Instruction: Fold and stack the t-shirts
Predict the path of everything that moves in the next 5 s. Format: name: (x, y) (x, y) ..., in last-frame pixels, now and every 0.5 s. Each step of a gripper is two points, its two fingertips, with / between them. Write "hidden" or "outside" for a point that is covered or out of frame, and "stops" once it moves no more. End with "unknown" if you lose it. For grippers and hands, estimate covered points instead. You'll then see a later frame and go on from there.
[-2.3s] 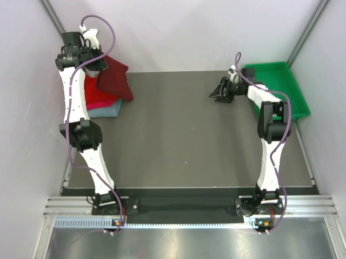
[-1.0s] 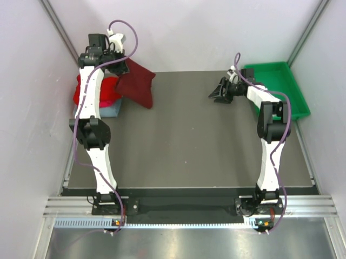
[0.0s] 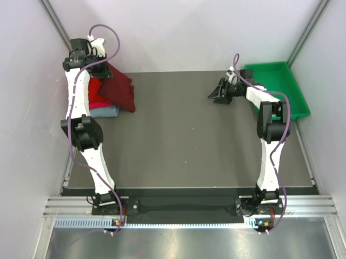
dark red t-shirt: (116, 89) (114, 87) (113, 86) (115, 89) (117, 92) (116, 92) (116, 92) (115, 91) (114, 89) (110, 86) (104, 82)
robot's left gripper: (112, 75)/(112, 75) (89, 70)/(89, 70) (89, 70)/(89, 70) (97, 75)/(97, 75) (89, 74)/(98, 78) (92, 77)/(107, 78) (86, 93)/(100, 91) (99, 94)/(105, 93) (101, 88)/(101, 88) (90, 69)/(90, 69) (76, 67)/(76, 67)
robot's right gripper: (207, 99)/(213, 102) (204, 100)/(209, 103) (203, 100)/(208, 103) (203, 100)/(208, 103) (203, 100)/(209, 104) (203, 100)/(208, 104) (201, 100)/(206, 104) (195, 104)/(201, 106) stops

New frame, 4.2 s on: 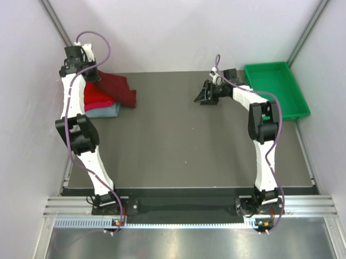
dark red t-shirt: (114, 89) (108, 85) (102, 81) (100, 84) (100, 86) (101, 87) (103, 88) (105, 88) (107, 89) (116, 90) (152, 92)
robot's left gripper: (98, 79)/(98, 79) (84, 66)/(84, 66) (74, 67)/(74, 67) (78, 81)/(78, 81) (72, 87)/(72, 87) (81, 89)/(81, 89) (92, 89)/(92, 89) (96, 79)/(96, 79) (97, 85)/(97, 85) (103, 87)/(103, 87) (150, 75)/(150, 75)
robot's right gripper: (194, 102)/(200, 104) (194, 102)/(199, 104) (194, 102)/(199, 104) (193, 102)/(198, 105) (193, 102)/(198, 104) (186, 93)/(191, 96) (162, 97)/(166, 99) (167, 97)/(171, 99) (167, 97)/(171, 99) (164, 95)/(168, 98) (180, 95)/(184, 98)

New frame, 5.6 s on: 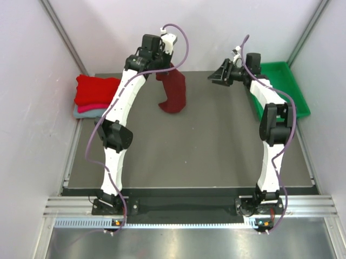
dark red t-shirt: (173, 90) (160, 117) (161, 121) (177, 106) (178, 107) (175, 114) (175, 105) (180, 106) (179, 125) (174, 141) (173, 146)
robot's left gripper: (169, 68)/(169, 68) (156, 101)/(156, 101) (156, 109)/(156, 109) (182, 85)/(182, 85) (199, 49)/(199, 49) (179, 106)/(179, 106) (180, 85)/(180, 85) (186, 68)/(186, 68) (160, 125)/(165, 129) (159, 107)/(165, 111) (158, 96)/(164, 97)
robot's right gripper: (207, 78)/(211, 82) (204, 85)/(208, 89) (191, 88)/(196, 92) (214, 77)/(219, 80) (216, 78)/(221, 81) (216, 80)/(221, 83) (217, 80)/(223, 83) (220, 80)/(225, 83) (218, 83)/(224, 86) (195, 119)/(200, 122) (198, 134)/(205, 137)

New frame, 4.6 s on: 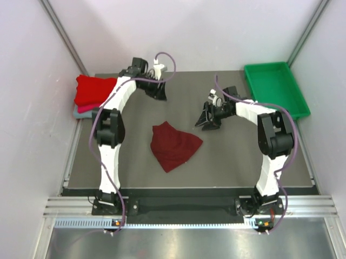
dark red t-shirt: (173, 146) (173, 146) (173, 146) (173, 146) (174, 143) (186, 125) (190, 118) (189, 115) (188, 109) (185, 84) (185, 88)
robot's left gripper: (161, 97)/(166, 100) (159, 97)/(165, 98) (159, 96)/(164, 96) (159, 97)/(164, 97) (159, 96)/(164, 96) (161, 90)/(166, 89) (173, 102)/(176, 99) (179, 102)/(179, 101) (175, 88)/(175, 88) (172, 57)/(172, 57) (172, 62)/(172, 62)
robot's right gripper: (196, 126)/(202, 129) (196, 137)/(203, 140) (196, 139)/(203, 141) (197, 139)/(202, 141) (200, 133)/(200, 133) (209, 94)/(209, 94) (207, 100)/(207, 100) (207, 102)/(207, 102) (211, 90)/(211, 90) (213, 68)/(213, 68) (225, 67)/(225, 67)

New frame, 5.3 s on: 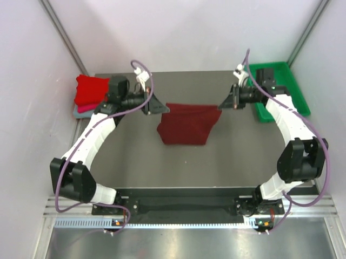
dark red t-shirt: (188, 123) (190, 126) (191, 108) (192, 90) (190, 73) (188, 107) (187, 111) (188, 113) (187, 114) (187, 115) (184, 114)
robot's left gripper: (169, 109)/(169, 109) (173, 110)/(173, 110) (173, 88)/(173, 88) (173, 77)/(173, 77) (168, 56)/(168, 56) (167, 96)/(167, 96) (166, 99)/(167, 99) (166, 92)/(166, 92) (176, 94)/(177, 92) (185, 100)/(185, 100) (176, 98)/(176, 98)
robot's right gripper: (219, 108)/(219, 108) (218, 107)/(218, 107) (215, 93)/(215, 93) (214, 70)/(214, 70) (222, 53)/(222, 53) (218, 97)/(218, 97) (216, 100)/(216, 100) (207, 94)/(207, 94) (203, 103)/(203, 103) (205, 104)/(205, 104) (202, 105)/(202, 105)

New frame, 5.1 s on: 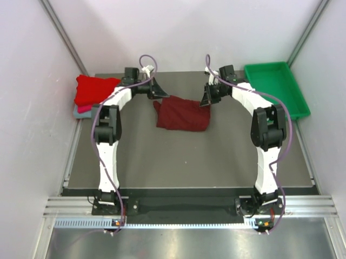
dark red t-shirt: (183, 114) (181, 116) (178, 120) (177, 120) (177, 120) (177, 116) (182, 103) (182, 113) (182, 130) stops
robot's left gripper: (170, 96)/(170, 96) (164, 109)/(164, 109) (158, 112)/(162, 110) (159, 107)/(163, 105) (170, 104)/(170, 104) (161, 93)/(161, 93) (162, 73)/(162, 73) (154, 89)/(154, 89) (157, 122)/(157, 122) (160, 107)/(160, 107) (151, 104)/(158, 97)
robot's right gripper: (200, 106)/(200, 106) (195, 101)/(195, 101) (193, 115)/(193, 115) (192, 122)/(192, 122) (194, 122)/(194, 122) (198, 112)/(198, 112) (211, 77)/(211, 77) (213, 105)/(213, 105) (211, 135)/(211, 135) (200, 111)/(200, 111) (202, 109)/(210, 106)

